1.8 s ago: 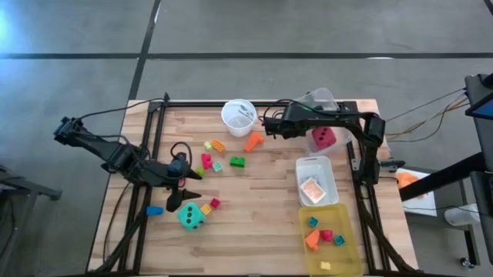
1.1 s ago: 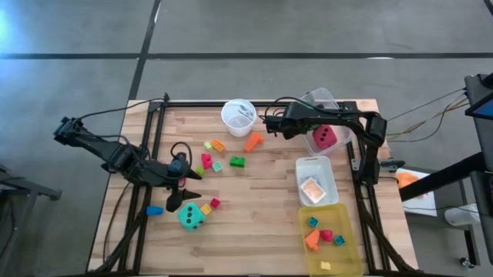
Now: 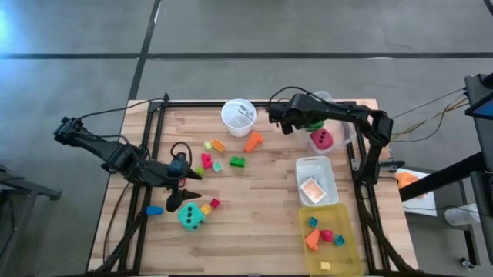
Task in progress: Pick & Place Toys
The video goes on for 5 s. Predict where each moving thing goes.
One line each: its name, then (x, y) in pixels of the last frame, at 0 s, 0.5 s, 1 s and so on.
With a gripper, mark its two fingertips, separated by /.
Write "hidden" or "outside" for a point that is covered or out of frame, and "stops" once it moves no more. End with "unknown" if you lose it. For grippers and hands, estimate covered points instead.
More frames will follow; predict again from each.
robot's left gripper: (202, 179)/(201, 196) (202, 179)/(201, 196) (202, 179)/(201, 196) (202, 179)/(201, 196) (202, 179)/(201, 196) (202, 179)/(201, 196) (202, 179)/(201, 196) (202, 179)/(201, 196) (203, 169)/(205, 186) (207, 152)/(215, 167) (210, 140)/(219, 154)
robot's right gripper: (306, 122)/(311, 120) (302, 118)/(307, 115) (302, 122)/(307, 120) (302, 124)/(306, 121) (300, 124)/(308, 120) (299, 126)/(310, 119) (297, 126)/(311, 118) (303, 124)/(312, 119) (295, 148)/(299, 145) (287, 174)/(288, 172) (285, 163)/(286, 162)

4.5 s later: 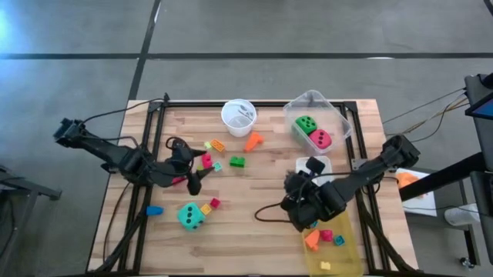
robot's left gripper: (207, 152)/(215, 167) (210, 140)/(219, 154) (203, 161)/(213, 171) (174, 195)/(180, 209) (152, 203)/(156, 220) (159, 201)/(158, 218) (154, 202)/(153, 218) (155, 204)/(154, 217) (155, 209)/(155, 216) (154, 212)/(154, 219) (162, 207)/(163, 214)
robot's right gripper: (287, 174)/(288, 172) (285, 163)/(286, 162) (279, 183)/(280, 182) (276, 188)/(277, 186) (276, 188)/(277, 186) (276, 188)/(277, 187) (276, 188)/(277, 187) (276, 189)/(277, 187) (276, 188)/(277, 187) (275, 189)/(276, 187) (270, 198)/(272, 192)

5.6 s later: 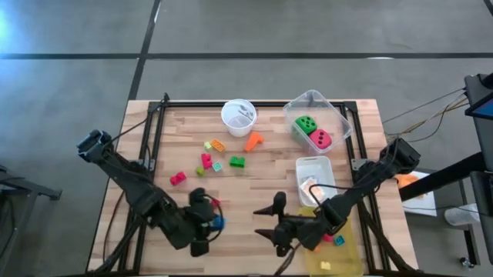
blue block: (217, 223) (240, 210) (249, 205) (252, 192) (252, 190) (253, 191) (252, 191) (250, 191) (254, 199) (275, 214) (306, 219)
robot's left gripper: (223, 218)/(224, 226) (243, 207)/(245, 215) (252, 203)/(253, 211) (253, 185)/(256, 191) (254, 184)/(256, 191) (255, 187)/(257, 193) (256, 189)/(258, 195) (255, 186)/(260, 204) (240, 186)/(243, 211) (205, 181)/(214, 199) (181, 174)/(194, 188)
robot's right gripper: (254, 229)/(253, 213) (252, 223)/(252, 208) (250, 212)/(255, 195) (253, 201)/(261, 185) (254, 196)/(263, 180) (253, 193)/(259, 182) (255, 188)/(255, 187) (254, 188)/(254, 188) (254, 194)/(254, 194) (273, 212)/(273, 212) (311, 215)/(311, 215)

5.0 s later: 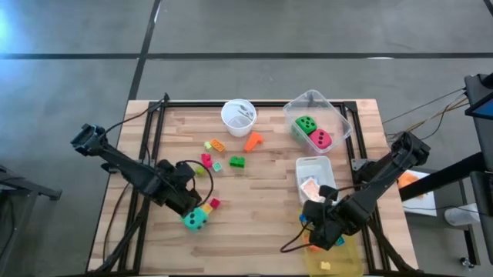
blue block: (306, 219) (316, 221) hidden hidden hidden hidden (317, 221) stops
robot's left gripper: (181, 174)/(194, 188) (172, 170)/(185, 183) (171, 166)/(185, 179) (172, 164)/(185, 177) (172, 164)/(185, 177) (172, 165)/(186, 178) (173, 166)/(186, 179) (172, 167)/(185, 179) (167, 167)/(179, 179) (167, 163)/(180, 175) (162, 164)/(174, 176)
robot's right gripper: (311, 215)/(311, 215) (326, 215)/(326, 215) (339, 214)/(339, 214) (337, 217)/(337, 217) (334, 218)/(334, 218) (333, 225)/(337, 217) (334, 230)/(339, 218) (328, 229)/(333, 217) (325, 235)/(328, 222) (307, 239)/(308, 224) (306, 238)/(308, 224)

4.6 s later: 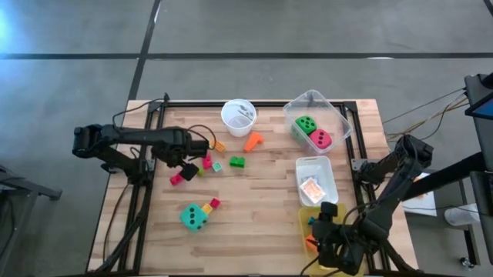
pink block: (178, 178) (182, 179) (186, 180) (189, 180) (190, 180) (191, 180) (191, 181) (192, 183) (199, 185) (228, 193) (251, 204)
robot's left gripper: (167, 162)/(181, 173) (169, 164)/(181, 176) (175, 168)/(188, 178) (184, 165)/(197, 174) (184, 168)/(195, 180) (186, 170)/(198, 181) (187, 174)/(199, 184) (190, 180)/(195, 185) (198, 182)/(202, 186) (227, 193)/(230, 199) (262, 207)/(261, 214)
robot's right gripper: (307, 239)/(308, 224) (306, 238)/(307, 224) (306, 238)/(307, 224) (306, 238)/(307, 224) (306, 238)/(308, 224) (306, 239)/(307, 225) (306, 239)/(307, 225) (305, 240)/(306, 226) (302, 240)/(303, 226) (288, 230)/(291, 215) (273, 228)/(278, 214)

